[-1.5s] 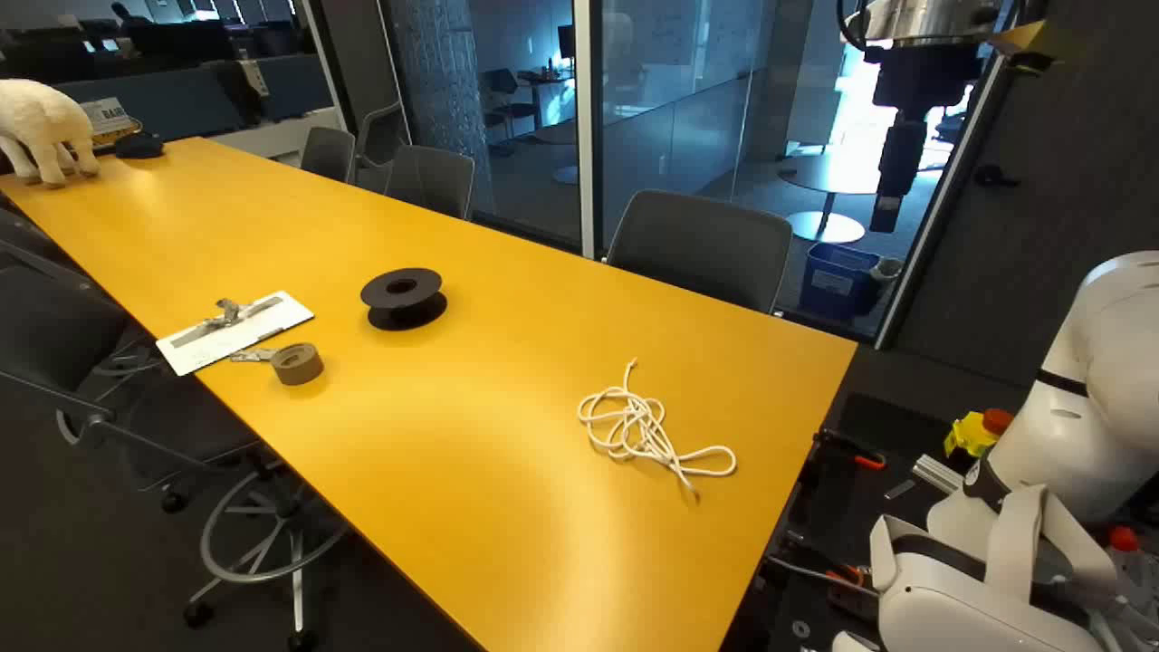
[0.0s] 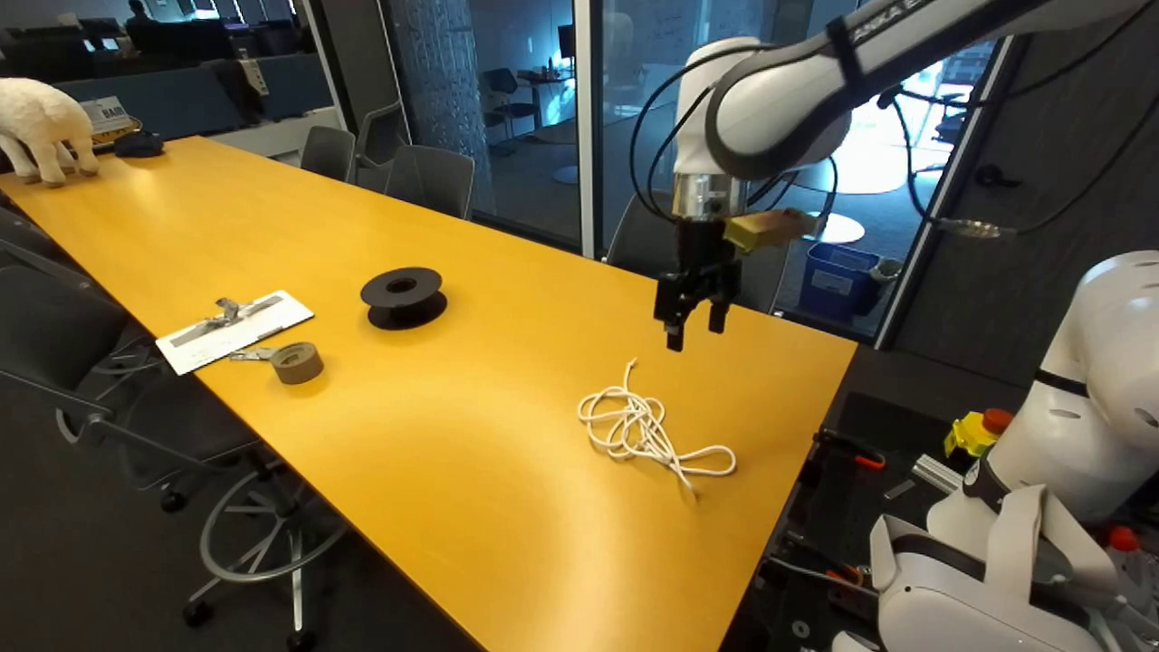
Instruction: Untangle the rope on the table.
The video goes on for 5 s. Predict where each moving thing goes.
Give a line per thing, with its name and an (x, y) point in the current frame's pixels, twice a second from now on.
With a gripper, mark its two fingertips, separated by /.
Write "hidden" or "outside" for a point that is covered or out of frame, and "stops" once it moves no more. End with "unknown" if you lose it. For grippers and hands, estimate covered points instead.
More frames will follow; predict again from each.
white rope: (630, 415) (630, 415) (630, 415) (630, 415) (630, 415) (630, 415) (631, 416) (632, 416) (629, 406) (607, 374) (565, 344)
white rope: (659, 444) (659, 444) (659, 444) (659, 444) (659, 444) (659, 444) (659, 444) (659, 444) (656, 442) (652, 437) (615, 409)
gripper: (716, 330)/(679, 348) (668, 396)/(626, 412) (654, 409)/(610, 419) (657, 415)/(613, 423) (654, 409)/(610, 415) (661, 410)/(616, 418) (659, 416)/(624, 423) (647, 420)/(638, 422) (629, 378)/(628, 379) (581, 305)/(580, 305) (525, 250)/(523, 250)

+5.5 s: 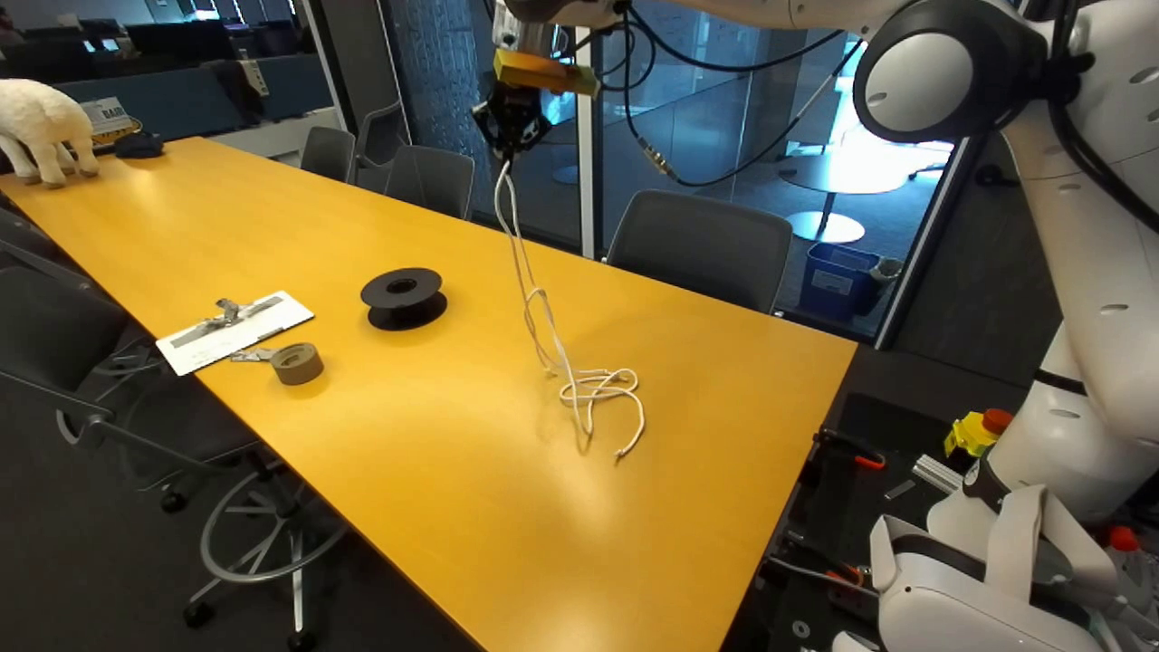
white rope: (538, 284) (523, 218) (540, 199) (570, 207) (601, 267) (631, 295) (664, 317) (692, 337) (705, 347) (721, 353) (723, 355)
white rope: (581, 377) (549, 357) (556, 366) stops
gripper: (506, 170)/(504, 170) (508, 71)/(505, 71) (534, 56)/(531, 56) (580, 65)/(577, 65) (620, 127)/(618, 128) (682, 176)/(681, 177) (747, 216)/(746, 217) (799, 257)/(797, 258) (827, 289)/(826, 289) (848, 297)/(847, 298) (838, 295)/(837, 295)

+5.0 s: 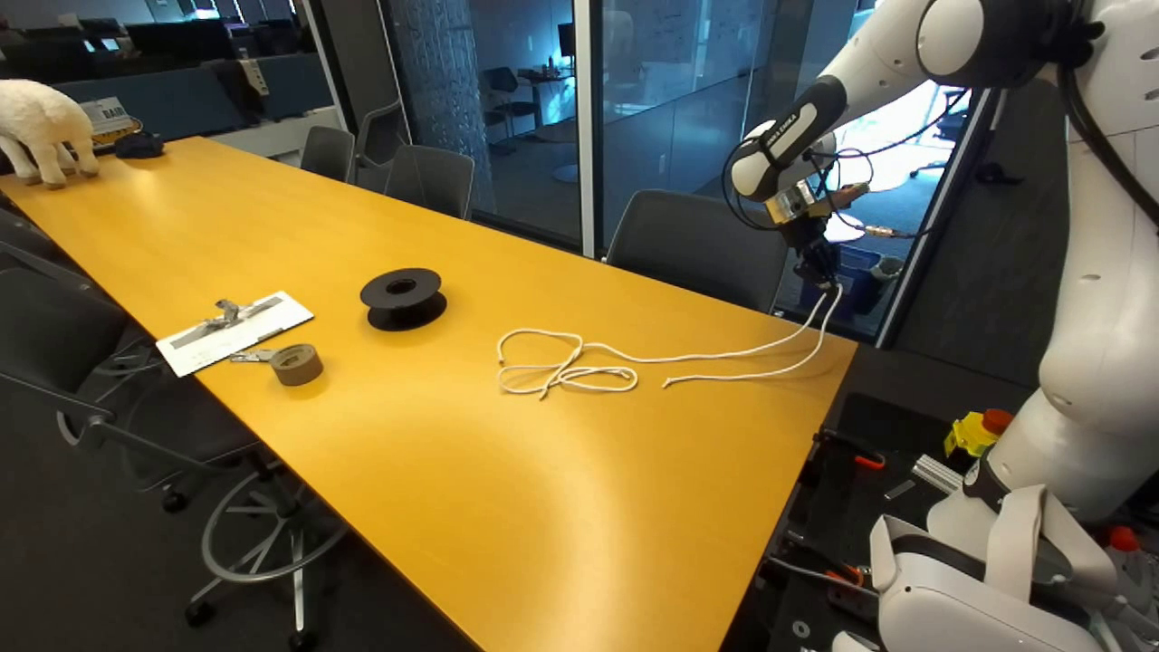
gripper: (838, 295)/(837, 295) (833, 293)/(828, 297) (817, 281)/(801, 295) (737, 270)/(724, 290) (667, 276)/(660, 298) (623, 296)/(611, 316) (613, 319)/(602, 339) (613, 329)/(602, 350) (611, 336)/(600, 356) (608, 338)/(597, 358) (604, 342)/(597, 356)

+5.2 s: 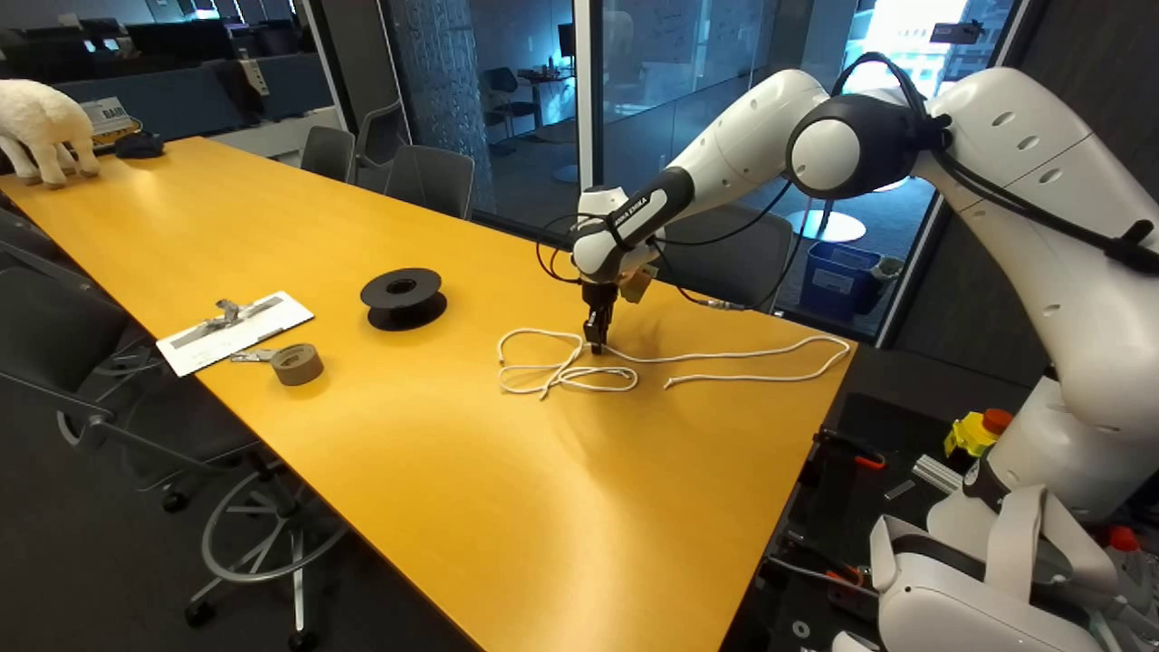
gripper: (602, 345)/(597, 353) (601, 349)/(600, 350) (607, 329)/(607, 330) (628, 301)/(627, 301) (650, 301)/(649, 302) (667, 301)/(666, 302) (675, 297)/(671, 299) (668, 296)/(647, 306) (634, 312)/(607, 331) (611, 332)/(590, 355) (598, 347)/(581, 372)

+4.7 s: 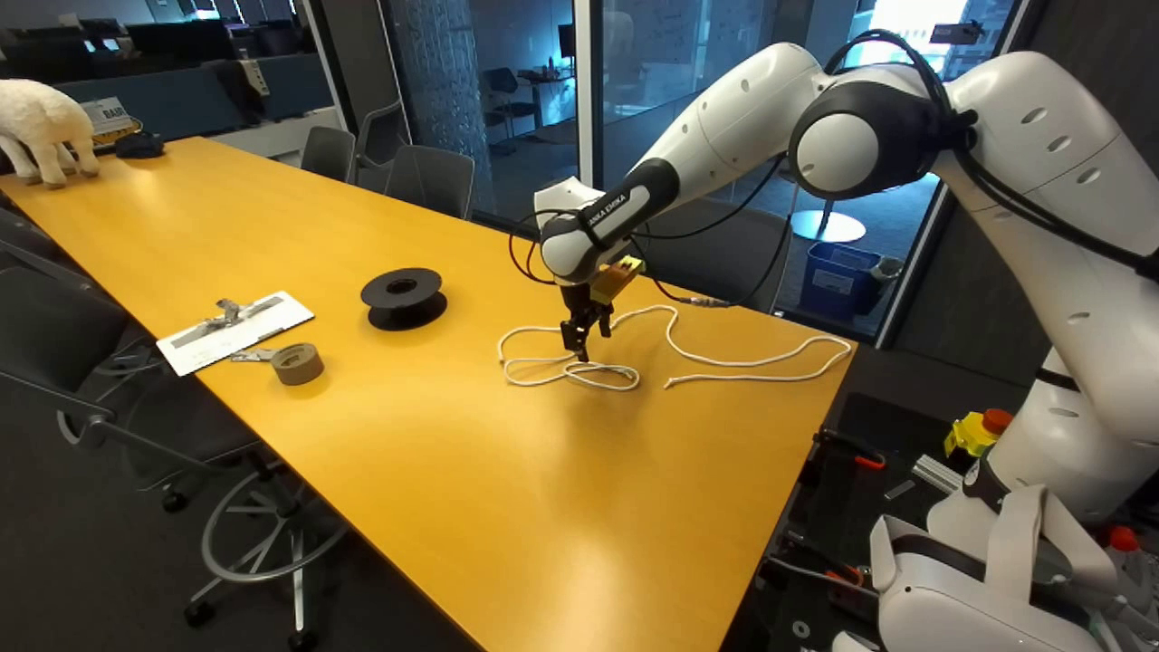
white rope: (565, 362) (565, 362) (565, 362) (565, 362) (565, 362) (565, 362) (565, 362) (565, 362) (563, 364) (548, 366) (540, 364)
gripper: (606, 337)/(586, 360) (596, 353)/(579, 378) (599, 369)/(583, 396) (600, 368)/(583, 393) (599, 373)/(582, 397) (601, 374)/(584, 399) (598, 381)/(587, 396) (592, 387)/(591, 389) (586, 390)/(584, 392) (557, 376)/(556, 379) (536, 342)/(535, 345)

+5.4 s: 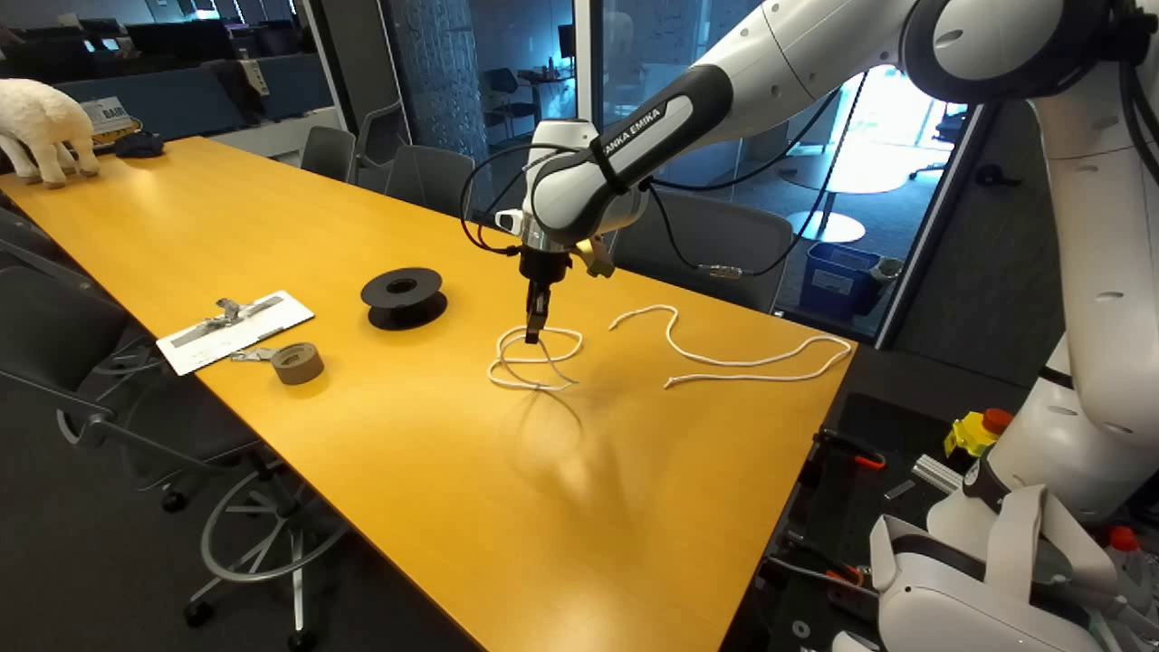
white rope: (534, 362) (533, 361) (533, 365) (544, 378) (554, 387) (559, 390) (564, 394) stops
gripper: (532, 340)/(532, 343) (528, 333)/(529, 335) (534, 335)/(536, 338) (577, 384)/(579, 386) (614, 411)/(617, 413) (628, 416)/(632, 417) (623, 409)/(643, 415) (629, 367)/(665, 381) (653, 331)/(677, 353) (712, 292)/(723, 320) (763, 246)/(757, 273)

